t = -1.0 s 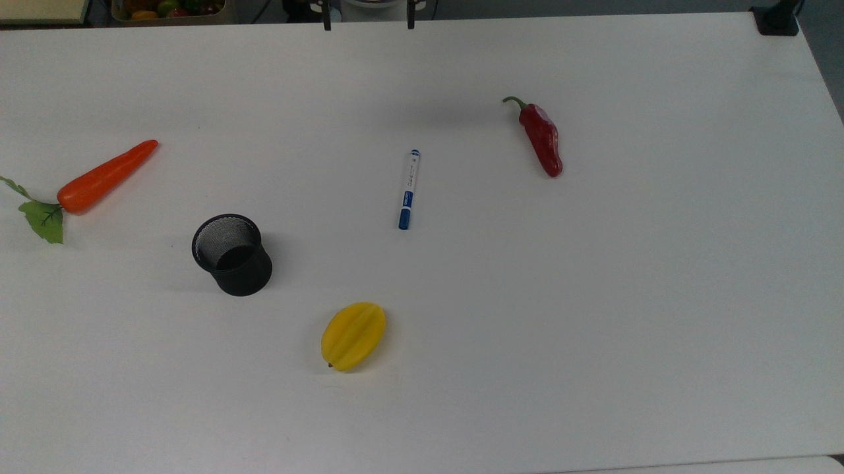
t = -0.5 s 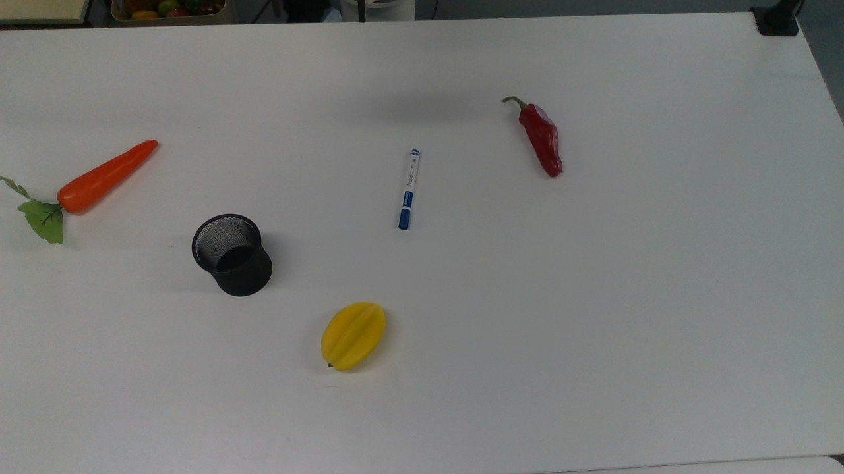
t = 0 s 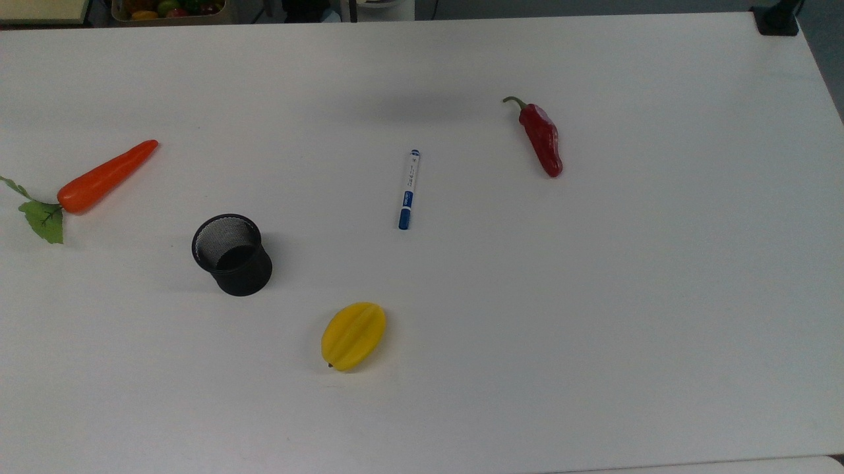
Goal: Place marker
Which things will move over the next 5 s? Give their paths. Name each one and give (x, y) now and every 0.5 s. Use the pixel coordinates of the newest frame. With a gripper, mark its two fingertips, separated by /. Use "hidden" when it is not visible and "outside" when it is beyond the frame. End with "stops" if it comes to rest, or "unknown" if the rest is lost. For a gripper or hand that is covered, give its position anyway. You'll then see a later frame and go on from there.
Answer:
white marker with blue cap: (409, 190) (409, 190) (409, 190) (409, 190) (409, 190) (409, 190) (409, 190) (408, 185) (406, 177) (398, 143) (360, 129)
gripper: (274, 14)/(350, 18) (275, 17)/(350, 21) (278, 25)/(351, 29) (290, 90)/(358, 94) (354, 158)/(415, 166) (366, 192)/(422, 198) (383, 207)/(426, 210) (397, 210)/(413, 212) (401, 209)/(411, 210) (392, 156)/(403, 157) (359, 136)/(371, 137)

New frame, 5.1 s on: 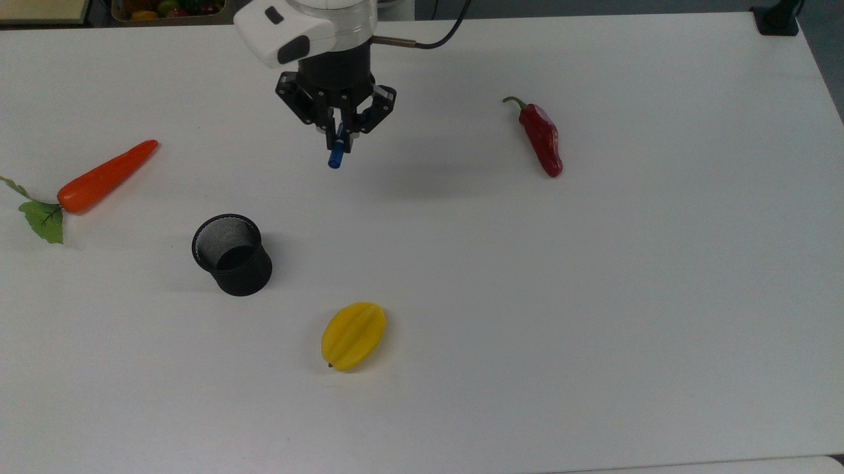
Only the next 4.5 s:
white marker with blue cap: (344, 130) (278, 179) (229, 224) (207, 251) (217, 259) stops
gripper: (337, 143)/(349, 145) (260, 193)/(273, 195) (207, 236)/(219, 239) (188, 263)/(200, 266) (194, 271)/(206, 274) (178, 261)/(228, 275) (204, 243)/(271, 259) (271, 172)/(342, 179) (290, 67)/(362, 69) (289, 20)/(362, 19)

